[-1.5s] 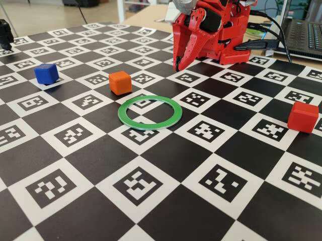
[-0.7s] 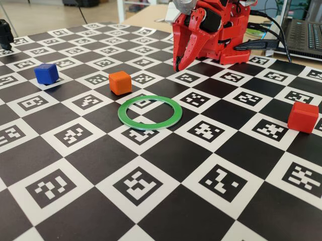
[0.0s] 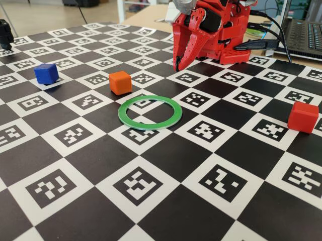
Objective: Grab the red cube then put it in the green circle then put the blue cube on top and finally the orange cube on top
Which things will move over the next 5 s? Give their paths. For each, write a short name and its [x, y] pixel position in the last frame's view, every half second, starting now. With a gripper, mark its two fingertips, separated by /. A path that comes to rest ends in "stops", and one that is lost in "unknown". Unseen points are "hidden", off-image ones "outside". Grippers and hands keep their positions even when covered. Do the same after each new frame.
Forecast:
red robot gripper: [180, 70]/[176, 71] [180, 70]/[176, 71] [180, 70]/[176, 71] [184, 63]/[180, 63] [188, 56]/[184, 56] outside outside outside [310, 73]/[313, 66] [297, 108]/[301, 94] [302, 129]/[308, 108]

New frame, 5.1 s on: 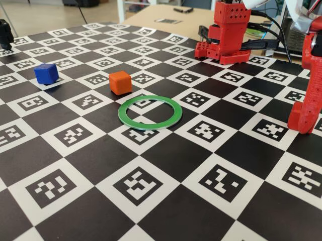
red cube: [303, 117] [303, 117] [303, 117] [304, 116] [298, 106] [215, 53] [165, 46] [156, 72] [153, 94] [155, 103] [155, 103]
red robot gripper: [303, 134]/[309, 110] [300, 141]/[307, 114] [298, 144]/[305, 117] [301, 134]/[305, 117] [296, 123]/[300, 107] [203, 67]/[221, 53] [150, 59]/[172, 46] [142, 86]/[164, 72] [140, 107]/[161, 92] [143, 117]/[163, 102] [143, 118]/[163, 102]

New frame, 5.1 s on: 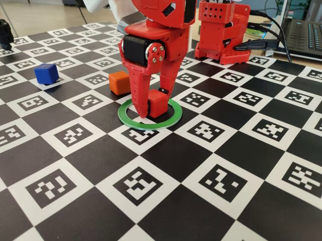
blue cube: [46, 74] [46, 74] [46, 74] [46, 74] [46, 74] [46, 74] [46, 74] [46, 74] [46, 74] [55, 69] [63, 64]
red robot gripper: [143, 118]/[163, 102] [119, 92]/[144, 79] [94, 66]/[124, 56] [70, 48]/[105, 40] [46, 60]/[85, 52] [22, 72]/[65, 63] [21, 81]/[60, 71] [24, 84]/[55, 72] [28, 85]/[54, 72] [40, 79]/[60, 67] [52, 73]/[66, 61]

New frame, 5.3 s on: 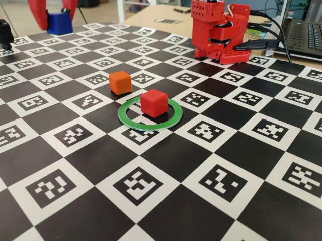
blue cube: [59, 24] [141, 36] [170, 49] [164, 63] [159, 77] [155, 84] stops
red robot gripper: [44, 30]/[68, 21] [125, 44]/[149, 31] [154, 59]/[178, 44] [149, 73]/[172, 58] [143, 87]/[166, 72] [140, 93]/[163, 77] [130, 97]/[163, 78] [119, 90]/[155, 73] [108, 79]/[145, 67] [99, 75]/[136, 65] [95, 91]/[131, 80]

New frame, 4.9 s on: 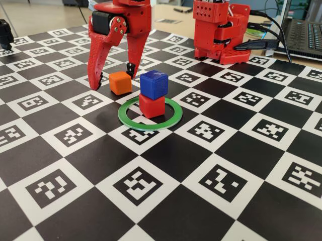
orange cube: [120, 83] [120, 83] [120, 83] [120, 83] [128, 71] [139, 53] [147, 42] [150, 46] [154, 59] [155, 64] [154, 64]
red robot gripper: [95, 90]/[131, 79] [94, 95]/[132, 84] [92, 94]/[132, 85] [102, 92]/[131, 85] [114, 80]/[137, 72] [124, 63]/[148, 51] [131, 53]/[156, 40] [133, 56]/[160, 43] [138, 70]/[163, 56] [139, 76]/[164, 61] [130, 63]/[166, 54]

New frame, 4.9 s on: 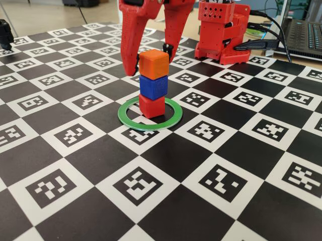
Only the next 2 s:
red robot gripper: [131, 76]/[168, 62] [128, 11]/[160, 20] [145, 50]/[152, 52] [162, 64]/[160, 64] [176, 69]/[172, 70]

